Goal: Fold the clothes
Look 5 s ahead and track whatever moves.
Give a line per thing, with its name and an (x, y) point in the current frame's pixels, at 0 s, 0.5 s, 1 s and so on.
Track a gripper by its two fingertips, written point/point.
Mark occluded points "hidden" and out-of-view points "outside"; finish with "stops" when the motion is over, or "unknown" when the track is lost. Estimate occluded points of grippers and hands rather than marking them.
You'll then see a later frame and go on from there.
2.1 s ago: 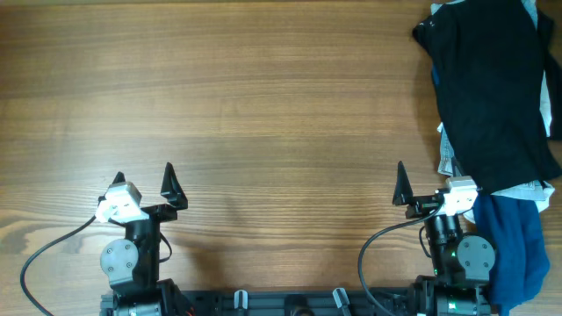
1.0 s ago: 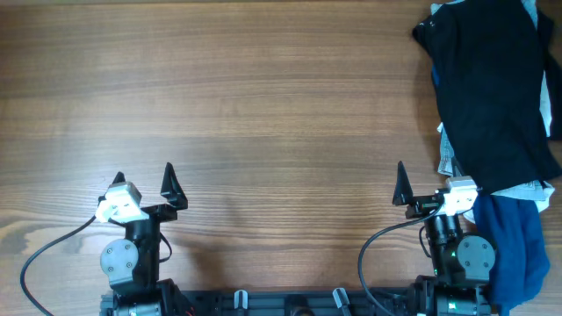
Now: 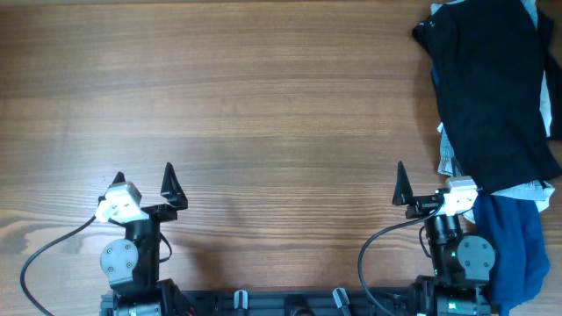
black shorts: (493, 92) (493, 92) (493, 92) (493, 92) (493, 92) (493, 92) (493, 92) (492, 92) (454, 100) (343, 130) (332, 135)
robot's left gripper: (121, 174)/(166, 165) (117, 170)/(163, 161) (108, 149)/(157, 137) (139, 126)/(177, 109) (152, 125)/(186, 107) (155, 120)/(182, 106) (153, 116)/(182, 101) (153, 116)/(182, 101) (152, 107)/(179, 93) (121, 111)/(148, 92) (122, 113)/(149, 93)
robot's right gripper: (402, 163)/(451, 158) (406, 158)/(457, 152) (417, 120)/(473, 112) (375, 93)/(409, 89) (428, 70)/(467, 77) (452, 83)/(452, 83) (424, 61)/(462, 68) (444, 83)/(456, 85) (399, 59)/(399, 59) (260, 140)/(286, 122) (365, 97)/(392, 93)

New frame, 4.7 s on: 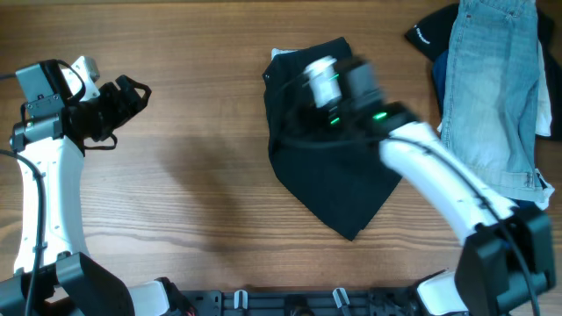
black shorts: (333, 135) (332, 134) (318, 143) (265, 180) (264, 181) (264, 181) (264, 181) (264, 182) (264, 182) (270, 178) (275, 175)
robot's left gripper: (121, 112)/(149, 92) (122, 113)/(149, 93) (120, 109)/(148, 89) (130, 102)/(160, 88) (239, 72)/(273, 75) (295, 104)/(324, 114) (294, 110)/(308, 114) (286, 103)/(304, 108) (294, 104)/(294, 104) (288, 75)/(288, 75) (277, 62)/(278, 62)
robot's right gripper: (295, 112)/(331, 97) (360, 102)/(372, 99) (294, 123)/(294, 123) (315, 107)/(344, 106) (336, 103)/(359, 112) (377, 99)/(398, 113) (377, 99)/(399, 113) (376, 99)/(399, 113) (375, 98)/(398, 112) (320, 86)/(342, 95) (309, 95)/(328, 109)

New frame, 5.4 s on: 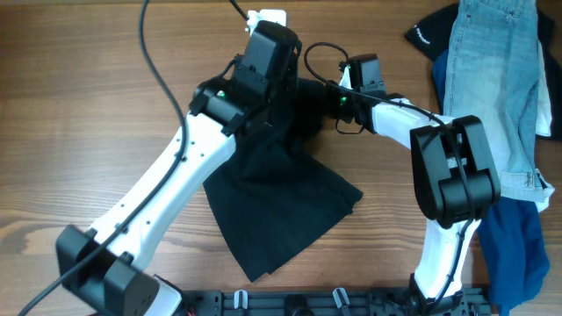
black shorts: (275, 174) (289, 111) (296, 153) (402, 203) (455, 198) (448, 189) (448, 189) (448, 189) (448, 188) (448, 185) (431, 178)
robot's left gripper: (275, 58)/(275, 58) (160, 29)/(160, 29) (71, 94)/(71, 94) (32, 159)/(32, 159) (168, 85)/(168, 85) (286, 105)/(305, 109) (351, 130)/(364, 142) (374, 136)/(385, 153) (375, 150)/(386, 162) (368, 135)/(386, 149) (375, 134)/(375, 134)
robot's right gripper: (314, 100)/(314, 100) (417, 11)/(418, 11) (517, 100)/(517, 100) (544, 148)/(545, 148) (503, 89)/(503, 90) (503, 87)/(503, 87) (503, 87)/(504, 87) (503, 87)/(503, 87) (503, 87)/(504, 87) (503, 86)/(504, 86) (491, 82)/(491, 82)

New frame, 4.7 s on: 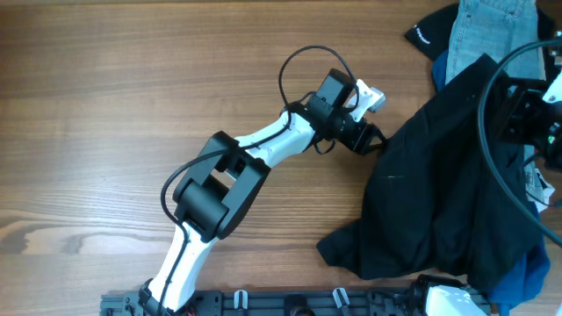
black shorts: (448, 183) (420, 174) (416, 177) (416, 177) (403, 160) (353, 103) (341, 117) (329, 131) (330, 135) (334, 135) (335, 135)
robot's left gripper: (372, 132)/(386, 143) (340, 119)/(340, 119) (339, 115)/(356, 133) (318, 121)/(341, 139) (308, 104)/(308, 104) (123, 48)/(123, 48) (113, 45)/(113, 45) (204, 30)/(204, 30) (231, 39)/(231, 39) (235, 84)/(265, 91) (235, 114)/(236, 114)
robot's right gripper: (499, 82)/(499, 82) (478, 90)/(479, 90) (473, 100)/(474, 100) (473, 101)/(473, 101) (483, 93)/(483, 93) (507, 87)/(507, 87) (482, 57)/(482, 57) (378, 45)/(378, 45) (444, 49)/(468, 62) (418, 35)/(460, 48) (407, 37)/(449, 48)

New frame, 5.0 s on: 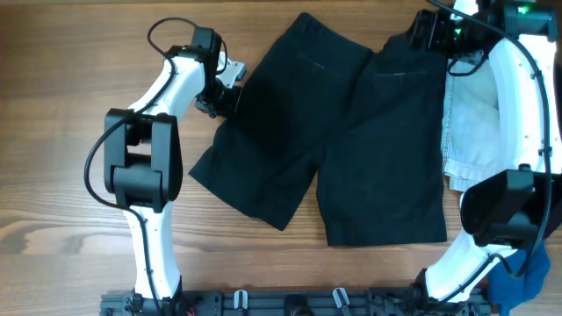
black shorts: (335, 135) (288, 126) (274, 126) (274, 126) (274, 126) (280, 132) (281, 136) (342, 124) (334, 123) (294, 121) (273, 120)
robot's left gripper: (235, 114)/(236, 114) (181, 105)/(181, 105) (159, 132)/(178, 122) (162, 142)/(183, 136) (212, 189)/(228, 187) (220, 176)/(239, 170) (192, 126)/(219, 118) (186, 121)/(213, 113) (189, 139)/(212, 137) (145, 85)/(147, 85) (145, 71)/(190, 60)
robot's right gripper: (407, 37)/(449, 48) (406, 38)/(447, 48) (380, 51)/(421, 58) (380, 52)/(421, 57) (380, 52)/(421, 56) (373, 24)/(412, 26) (361, 54)/(363, 54) (434, 44)/(469, 62) (415, 41)/(452, 54) (403, 46)/(439, 57) (420, 43)/(463, 59)

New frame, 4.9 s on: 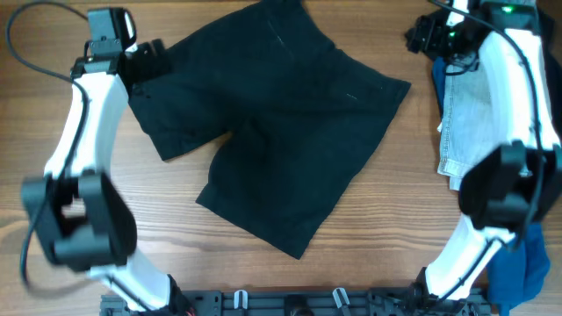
black shorts: (273, 120) (273, 120) (273, 120) (268, 114) (256, 104) (248, 97) (262, 98) (298, 107) (305, 105) (304, 100) (303, 96)
robot's left gripper: (121, 71)/(163, 59) (264, 159)/(301, 172) (287, 233)/(317, 259) (290, 243)/(290, 243) (222, 190)/(222, 190) (227, 193)/(228, 193) (225, 196)/(225, 196) (219, 175)/(219, 175) (216, 70)/(216, 70) (202, 71)/(206, 69) (182, 72)/(224, 62)
robot's right gripper: (410, 43)/(450, 56) (445, 44)/(487, 67) (449, 39)/(491, 64) (448, 40)/(490, 64) (418, 82)/(451, 105) (375, 118)/(386, 125) (416, 121)/(416, 122) (454, 134)/(454, 134) (434, 68)/(434, 68) (403, 50)/(403, 50) (387, 50)/(423, 61)

